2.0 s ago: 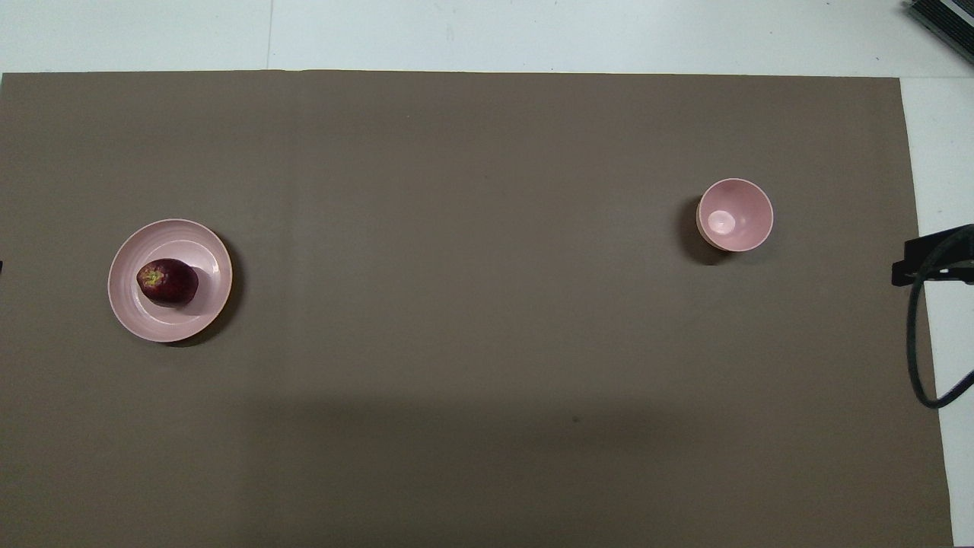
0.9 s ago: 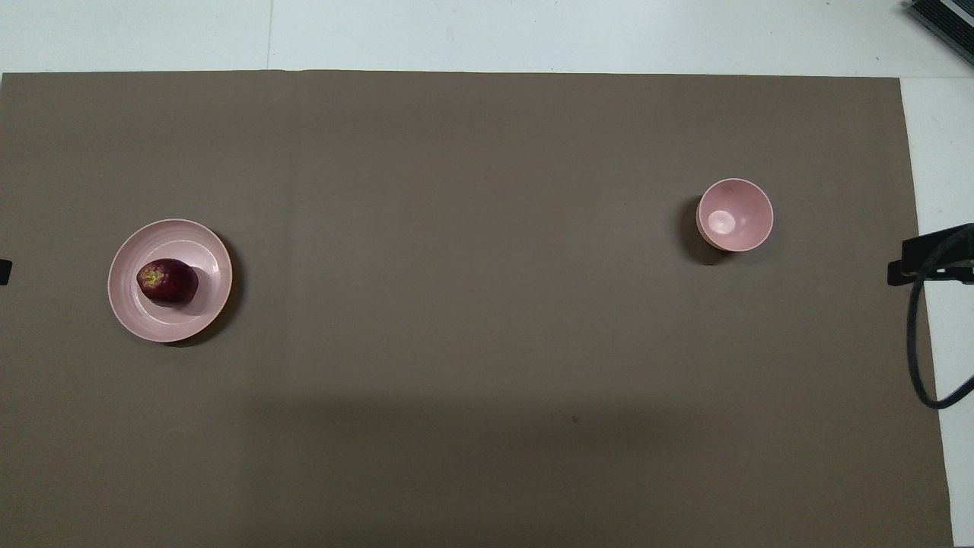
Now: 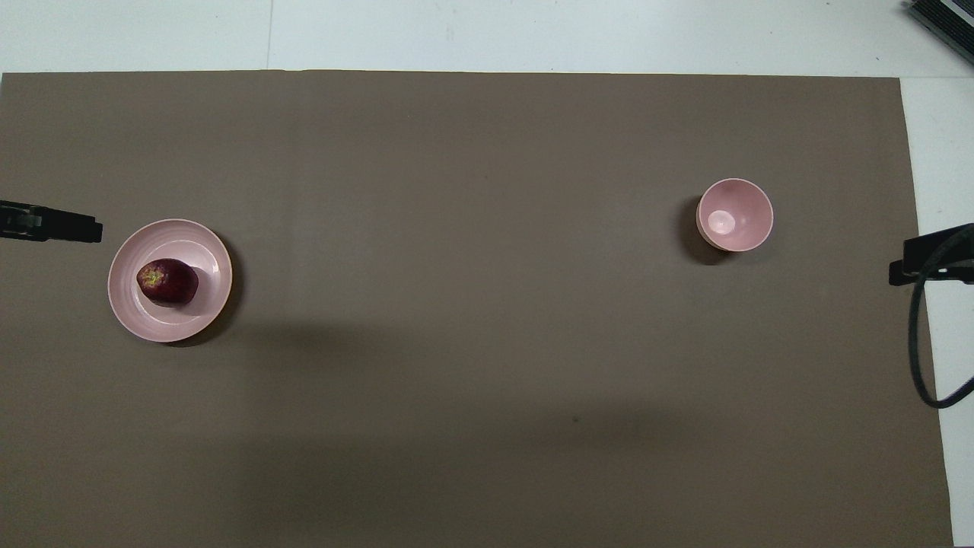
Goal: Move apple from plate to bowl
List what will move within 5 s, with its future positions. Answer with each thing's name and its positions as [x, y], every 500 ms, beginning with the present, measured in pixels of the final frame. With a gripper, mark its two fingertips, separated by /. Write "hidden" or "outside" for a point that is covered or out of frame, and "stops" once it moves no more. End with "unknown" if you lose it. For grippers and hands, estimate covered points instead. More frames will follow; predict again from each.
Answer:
dark red apple: [167, 282] [167, 282] [167, 282] [167, 282] [167, 282] [159, 283] [233, 277] [364, 274] [463, 238] [512, 252] [537, 261]
robot's left gripper: [93, 232]/[15, 225] [154, 266]/[89, 262] [187, 274]/[130, 270] [194, 273]/[138, 269] [190, 272]/[144, 269] [182, 271]/[134, 270] [262, 259]/[218, 267] [388, 253]/[349, 268] [480, 204]/[447, 230] [528, 219]/[495, 246] [556, 233]/[520, 258]
robot's right gripper: outside/[898, 275] outside/[898, 275] outside/[898, 275] outside/[897, 275] outside/[901, 274] outside/[905, 287] [863, 347]/[804, 280] [731, 314]/[700, 234] [617, 298]/[599, 222] [595, 285]/[584, 208] [580, 273]/[575, 195]

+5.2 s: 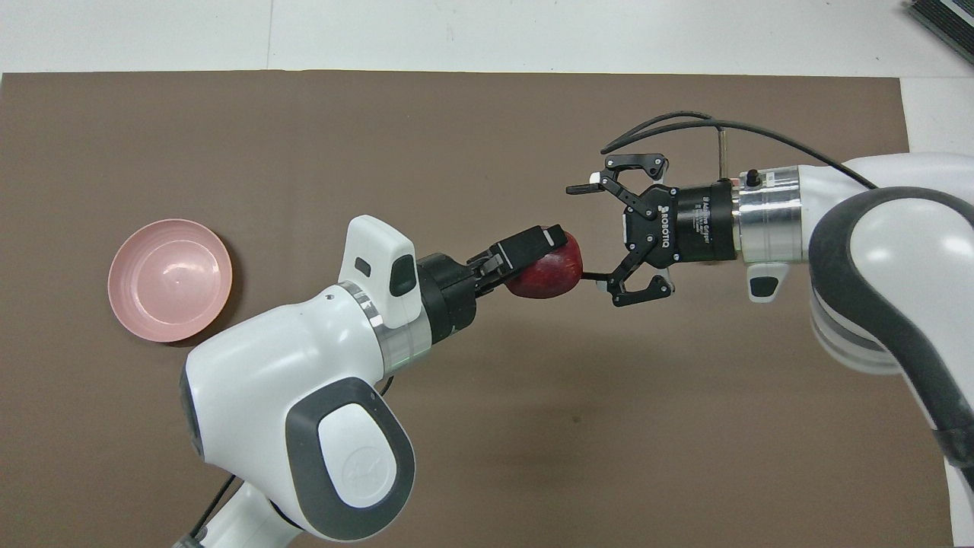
dark red apple: [543, 263] [548, 262] [549, 262] [554, 265] [556, 265] [566, 263] [608, 260] [671, 251] [727, 240] [772, 231] [764, 226]
robot's left gripper: [559, 232]/[522, 256] [562, 228]/[525, 252] [564, 229]/[527, 253] [570, 232]/[531, 255] [570, 231]/[532, 254] [579, 230]/[532, 258] [573, 227]/[526, 256] [504, 212]/[457, 236] [362, 258]/[305, 262] [262, 239]/[191, 238] [173, 231]/[89, 227]
robot's right gripper: [573, 273]/[569, 195] [561, 279]/[556, 202] [549, 304]/[535, 226] [549, 297]/[536, 231] [550, 295]/[537, 230] [552, 295]/[539, 229] [600, 288]/[584, 228] [672, 278]/[651, 226] [746, 256]/[724, 206] [791, 251]/[765, 204] [784, 244]/[760, 201]

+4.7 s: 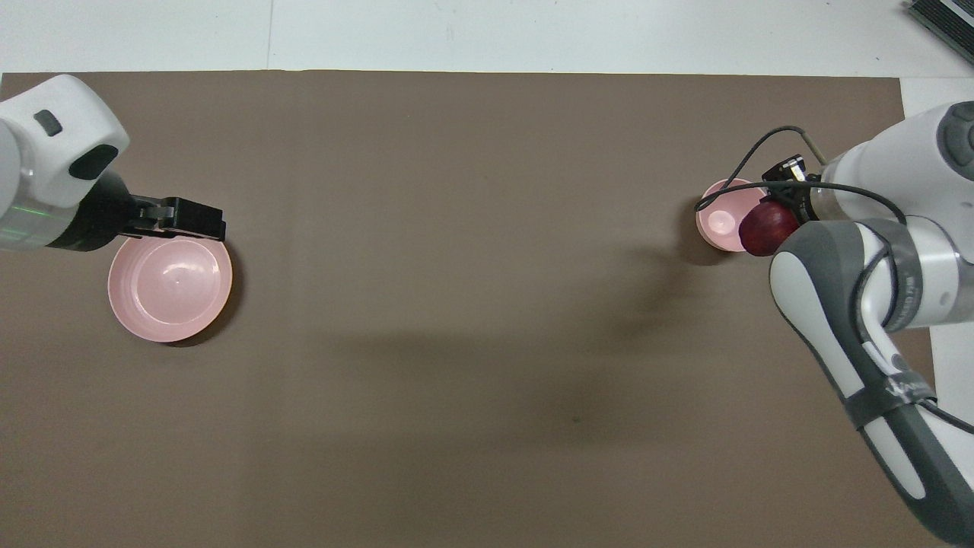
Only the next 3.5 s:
dark red apple: [773, 228] [756, 224] [746, 217] [738, 215] [730, 212] stops
robot's left gripper: [214, 230]/[136, 228] [155, 239]/[67, 234] [98, 244]/[3, 239] [68, 253]/outside [48, 259]/outside stops
robot's right gripper: [793, 248]/[767, 203] [774, 242]/[751, 201] [771, 241]/[749, 197] [789, 233]/[759, 183] [841, 230]/[785, 192] [921, 220]/[840, 208] outside/[890, 263] outside/[914, 274]

